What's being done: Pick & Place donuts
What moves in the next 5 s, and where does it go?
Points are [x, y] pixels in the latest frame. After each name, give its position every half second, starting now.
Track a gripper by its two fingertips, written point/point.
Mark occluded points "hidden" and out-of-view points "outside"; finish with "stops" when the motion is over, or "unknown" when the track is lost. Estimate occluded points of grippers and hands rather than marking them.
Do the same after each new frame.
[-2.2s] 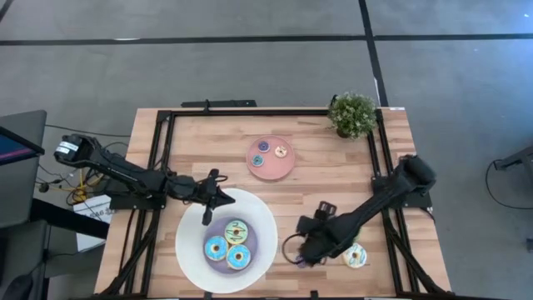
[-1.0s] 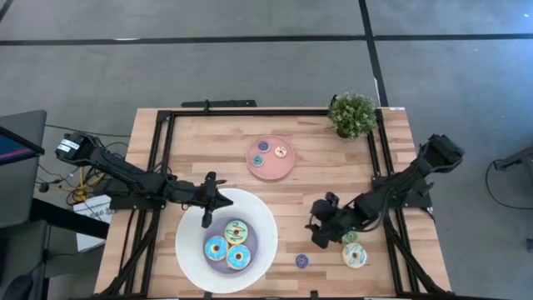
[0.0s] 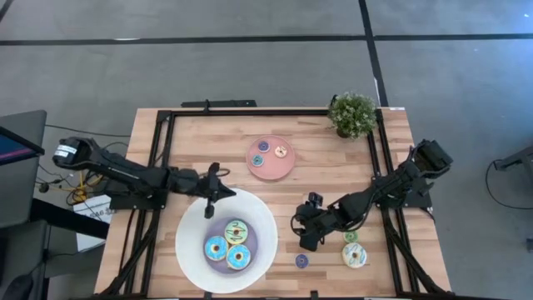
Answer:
robot's left gripper: [237, 194]/[237, 194] [224, 177]/[224, 177] [209, 175]/[209, 175] stops
robot's right gripper: [294, 228]/[296, 215] [297, 227]/[301, 214] [297, 227]/[301, 214] [295, 226]/[299, 213] [291, 221]/[296, 208] [291, 224]/[296, 209] [287, 221]/[295, 205] [303, 239]/[310, 218] [316, 262]/[320, 241] [304, 271]/[307, 252] [299, 268]/[301, 249]

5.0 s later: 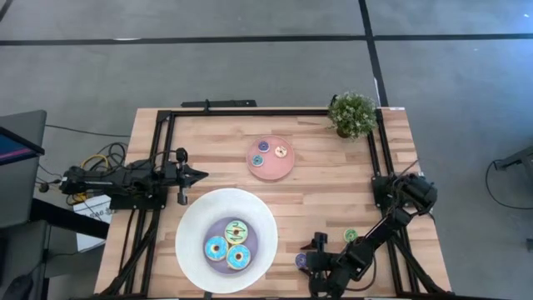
small purple donut: [301, 261] [301, 260] [303, 258] [287, 218] [275, 190] hidden hidden hidden hidden hidden [272, 161]
robot's right gripper: [299, 268]/[301, 249] [300, 267]/[301, 252] [301, 264]/[302, 250] [287, 234]/[290, 221] [266, 177]/[272, 167] [266, 163]/[273, 155] [268, 162]/[276, 154] [268, 163]/[275, 156] [268, 163]/[275, 155] [268, 162]/[276, 152] [292, 172]/[300, 161]

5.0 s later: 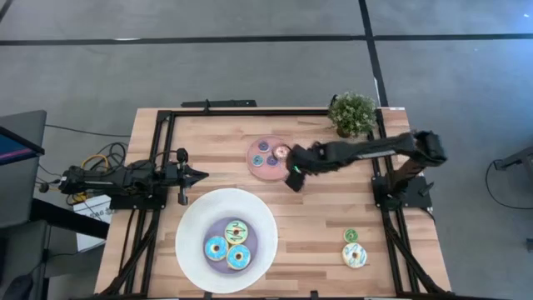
large white donut with blue stripes: [355, 255] [355, 255] [355, 255] [355, 255] [355, 255] [355, 255] [355, 255] [355, 255] [325, 253] [289, 251] [252, 248]
robot's right gripper: [292, 172]/[300, 161] [333, 221]/[342, 209] [356, 246]/[366, 234] [361, 251]/[371, 241] [359, 252]/[370, 242] [356, 253]/[366, 245] [357, 256]/[368, 247] [355, 255]/[365, 246] [356, 255]/[360, 252] [320, 243]/[322, 238] [253, 246]/[253, 240]

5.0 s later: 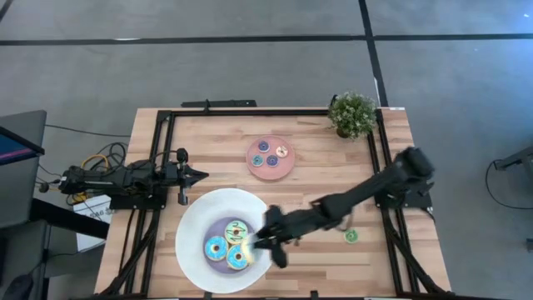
large white donut with blue stripes: [252, 248] [241, 247] [230, 247] [229, 247] [228, 247] [225, 247] stops
robot's right gripper: [253, 246]/[253, 240] [228, 240]/[230, 234] [232, 244]/[233, 239] [230, 243]/[232, 237] [229, 245]/[231, 238] [228, 248]/[231, 236] [230, 252]/[232, 239] [262, 244]/[262, 229] [286, 246]/[288, 232] [324, 246]/[330, 233] [353, 240]/[363, 232]

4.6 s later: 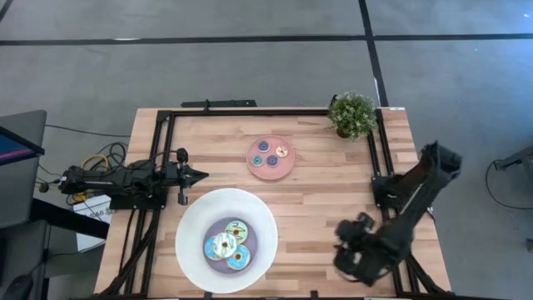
robot's right gripper: [333, 245]/[340, 233] [353, 241]/[362, 233] [352, 243]/[361, 235] [351, 240]/[361, 232] [349, 240]/[361, 230] [348, 242]/[360, 232] [346, 241]/[360, 233] [344, 237]/[358, 231] stops

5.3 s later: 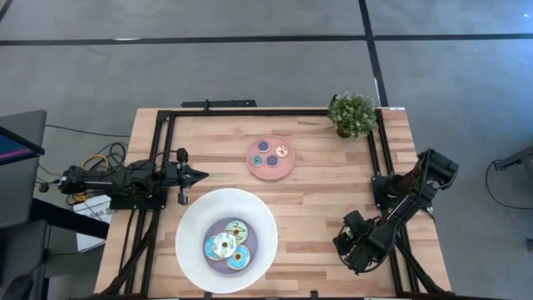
small green donut: [351, 236] hidden [327, 224] [275, 187] hidden hidden hidden hidden [277, 164] hidden [277, 164]
robot's right gripper: [346, 236]/[359, 229] [347, 236]/[357, 231] [321, 226]/[328, 219] [269, 193]/[274, 183] [275, 170]/[281, 163] [280, 163]/[287, 158] [278, 168]/[284, 162] [272, 165]/[279, 159] [271, 167]/[280, 159] [273, 163]/[281, 153] [294, 186]/[299, 173]

